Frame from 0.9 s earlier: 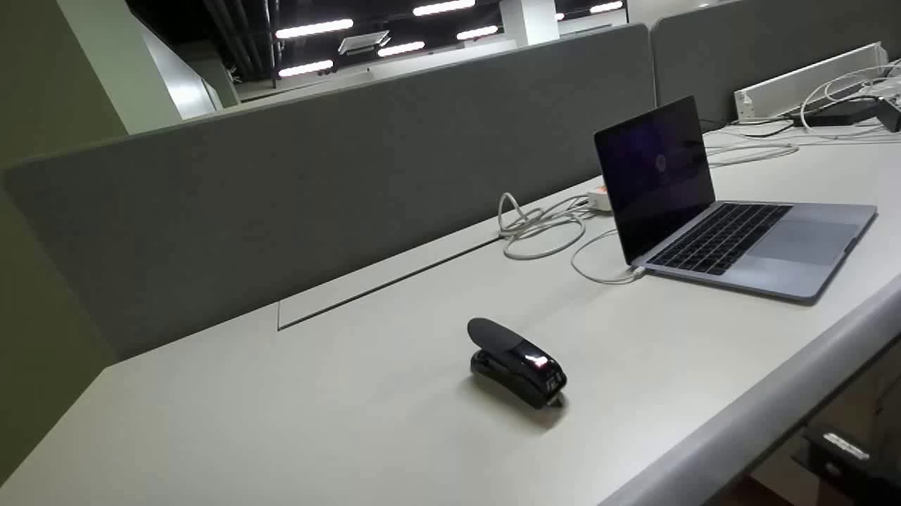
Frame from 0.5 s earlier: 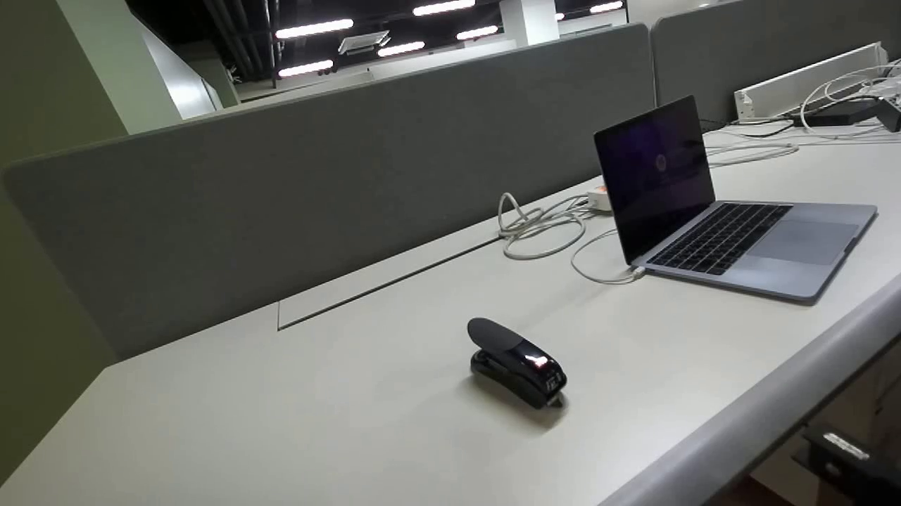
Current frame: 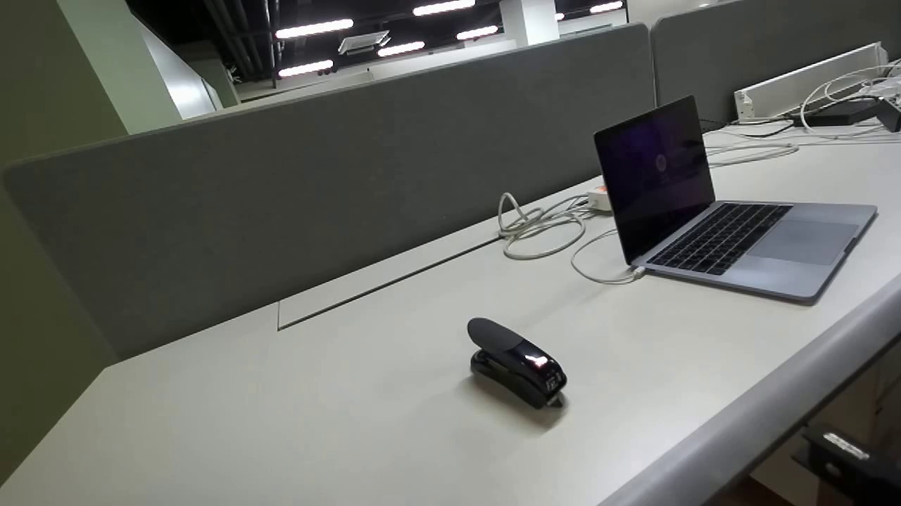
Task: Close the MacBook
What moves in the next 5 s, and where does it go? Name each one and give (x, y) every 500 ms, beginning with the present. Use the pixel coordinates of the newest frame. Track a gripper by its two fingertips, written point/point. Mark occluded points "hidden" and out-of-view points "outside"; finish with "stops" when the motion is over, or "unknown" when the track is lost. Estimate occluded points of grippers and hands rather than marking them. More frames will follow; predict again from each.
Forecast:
robot gripper: outside outside outside outside outside outside (676, 26)/(696, 21) (661, 54)/(683, 47) (646, 82)/(670, 74) (637, 100)/(662, 91) (632, 112)/(657, 102)

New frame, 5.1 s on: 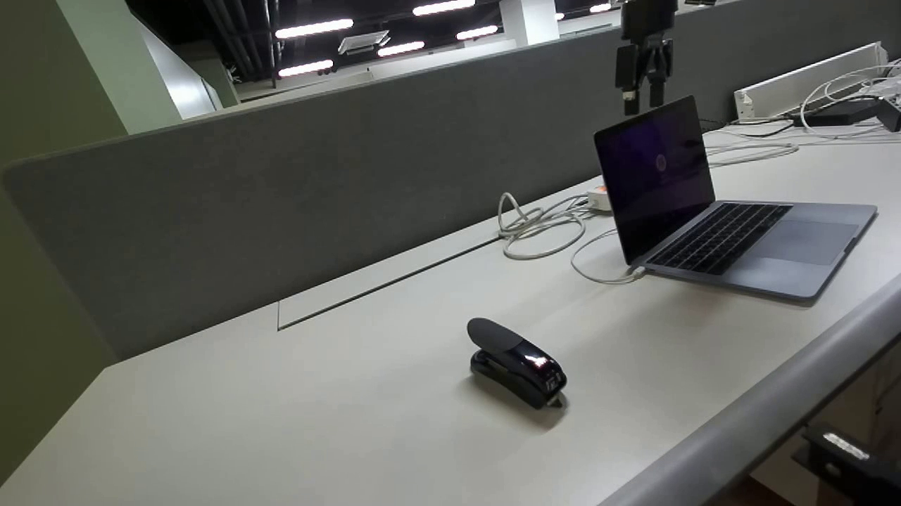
gray MacBook laptop: (715, 209) (716, 209) (721, 209) (732, 212) (745, 222) (757, 233) (763, 236) (761, 239) (759, 245) stops
robot gripper: (631, 115)/(656, 105) (630, 125)/(658, 113) (641, 125)/(671, 114) (670, 129)/(703, 117) (717, 148)/(750, 136) (764, 167)/(798, 154) (798, 189)/(830, 175) (817, 210)/(849, 194) (832, 231)/(864, 209) (817, 226)/(850, 204) (801, 222)/(836, 200)

